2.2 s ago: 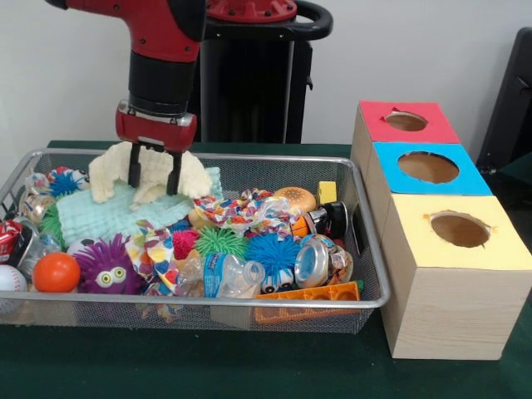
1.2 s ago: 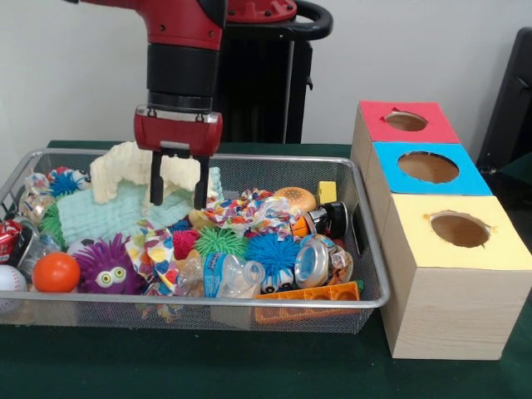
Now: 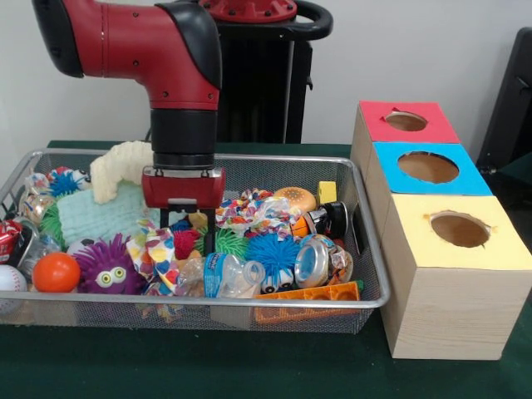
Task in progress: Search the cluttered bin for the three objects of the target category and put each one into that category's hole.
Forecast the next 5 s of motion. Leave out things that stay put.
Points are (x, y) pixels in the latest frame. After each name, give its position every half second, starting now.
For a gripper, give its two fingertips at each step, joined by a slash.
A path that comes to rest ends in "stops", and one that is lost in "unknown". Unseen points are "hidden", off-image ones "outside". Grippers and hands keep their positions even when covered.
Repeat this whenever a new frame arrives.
green spiky toy with eyes: (222, 248) (222, 247) (221, 247) (223, 248) (224, 246) (224, 243) (223, 242) (220, 242) (215, 241) stops
gripper: (202, 257)/(171, 257) (196, 258)/(166, 258) (182, 260)/(152, 259) (193, 259)/(164, 258) (205, 258)/(176, 258) (213, 249)/(185, 248) (211, 246)/(185, 244) (207, 250)/(181, 248) (191, 259)/(173, 257) (184, 257)/(184, 257) (188, 250)/(188, 250)

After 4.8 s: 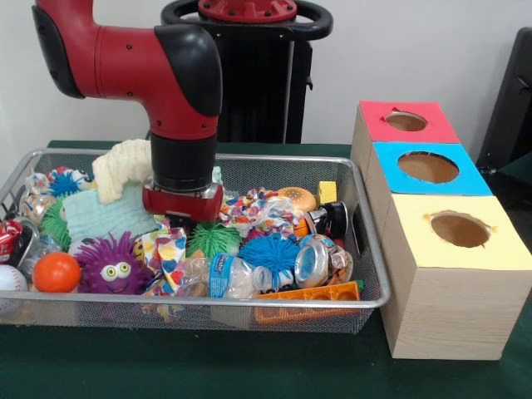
cream cloth: (151, 170) (153, 168) (153, 165) (150, 164) (148, 162) (146, 161) (146, 160) (145, 159) stops
mint green cloth: (133, 205) (136, 204) (137, 203) (135, 200) (133, 199) (131, 199) (130, 199) (129, 199) (128, 198) (126, 195) (131, 193)
large crumpled polka-dot paper: (255, 212) (253, 210) (249, 206) (246, 206) stops
green spiky toy with eyes: (214, 241) (214, 235) (207, 233) (200, 230) (195, 229) (192, 228) (194, 227) (203, 227) (204, 228) stops
gripper: (184, 256)/(184, 256) (196, 233)/(196, 233) (189, 232)/(189, 232) (176, 235)/(176, 235) (170, 230)/(170, 230) (166, 233)/(166, 233) (165, 235)/(165, 235) (184, 236)/(159, 237) (183, 231)/(157, 232) (179, 204)/(153, 202) (185, 190)/(160, 186)

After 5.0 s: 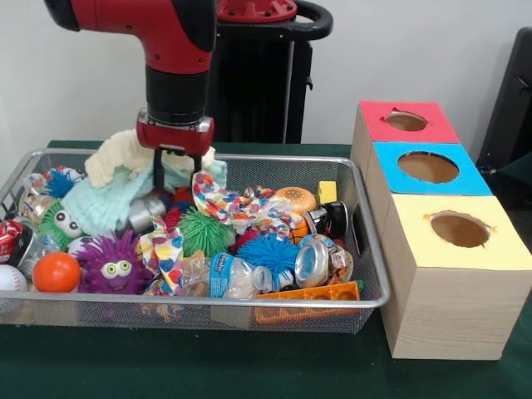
cream cloth: (147, 155) (150, 161) (155, 163) (158, 165) (159, 165) (158, 165) (154, 165) (153, 165) (152, 164) (141, 162) (132, 167)
mint green cloth: (131, 193) (134, 199) (136, 200) (141, 200) (141, 200) (141, 200) (142, 198) (141, 199) (138, 199) (131, 198) (123, 201)
large crumpled polka-dot paper: (244, 204) (249, 204) (254, 203) (268, 194) (268, 193) (268, 193) (266, 193) stops
gripper: (185, 190)/(159, 186) (217, 200)/(192, 199) (236, 201)/(212, 200) (259, 185)/(236, 184) (278, 170)/(254, 168) (268, 173)/(244, 172) (243, 155)/(219, 152) (239, 164)/(213, 164) (209, 182)/(183, 180) (173, 188)/(149, 183) (157, 202)/(132, 197)

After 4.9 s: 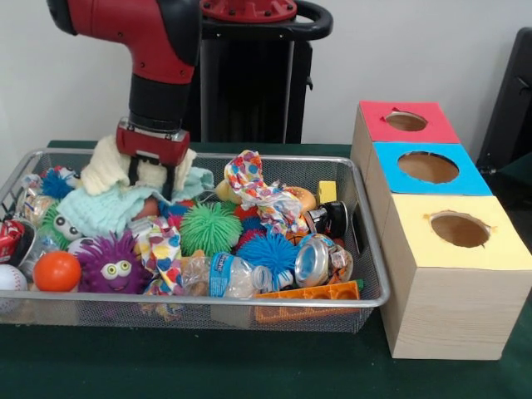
cream cloth: (133, 166) (130, 169) (130, 169) (129, 168) (128, 168) (126, 169) (120, 171) (118, 167) (126, 154) (147, 144) (162, 151)
mint green cloth: (124, 200) (120, 202) (120, 202) (119, 202) (119, 203) (117, 205) (113, 205) (113, 202) (124, 190) (148, 176) (180, 179)
small crumpled polka-dot paper: (161, 263) (167, 264) (168, 264) (168, 264) (168, 264) (168, 264) (173, 265) stops
crushed plastic bottle: (225, 277) (226, 277) (228, 277) (229, 277) (229, 277) (229, 277) (234, 277) (239, 277) stops
gripper: (160, 199)/(135, 193) (156, 204)/(130, 202) (155, 204)/(129, 203) (151, 204)/(126, 199) (148, 203)/(123, 197) (142, 205)/(118, 198) (117, 204)/(115, 203) (115, 204)/(114, 204) (128, 177)/(128, 177) (168, 149)/(168, 149) (202, 146)/(202, 146)

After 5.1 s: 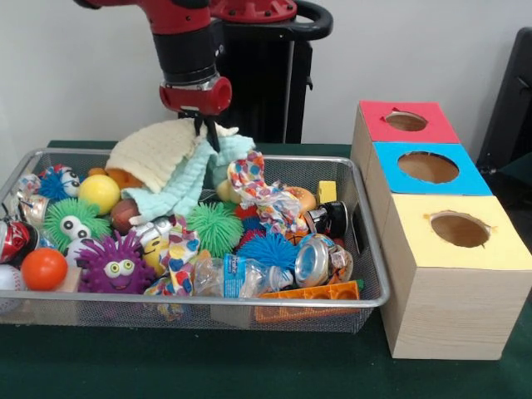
cream cloth: (165, 153) (178, 160) (199, 152) (203, 145) (190, 142) (191, 143) (228, 146) (279, 157) (310, 165) (299, 169) (263, 156)
mint green cloth: (186, 180) (204, 180) (229, 172) (236, 165) (227, 163) (226, 165) (260, 167) (320, 179) (349, 188) (332, 190) (285, 180)
large crumpled polka-dot paper: (264, 193) (269, 199) (273, 198) (274, 196) (269, 195) (269, 195) (283, 204) (312, 210) (337, 218) (337, 217) (322, 201)
gripper: (207, 149)/(207, 149) (230, 166)/(230, 166) (258, 154)/(258, 154) (252, 133)/(252, 133) (231, 130)/(231, 130) (232, 133)/(232, 133) (266, 133)/(266, 133) (321, 132)/(321, 132) (373, 147)/(372, 147) (350, 158)/(350, 158) (278, 136)/(278, 136)

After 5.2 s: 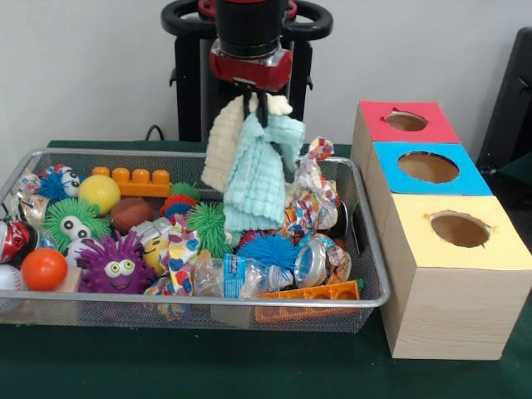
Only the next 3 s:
cream cloth: (241, 146) (218, 145) (193, 147) (162, 151) (136, 153) (129, 154) (120, 157)
mint green cloth: (258, 172) (238, 162) (212, 157) (173, 158) (140, 158) (132, 161) (124, 166)
large crumpled polka-dot paper: (313, 191) (330, 196) stops
gripper: (249, 121)/(249, 121) (217, 116)/(217, 116) (187, 113)/(187, 113) (124, 131)/(124, 131) (85, 140)/(85, 140) (84, 147)/(83, 147) (75, 153)/(74, 152)

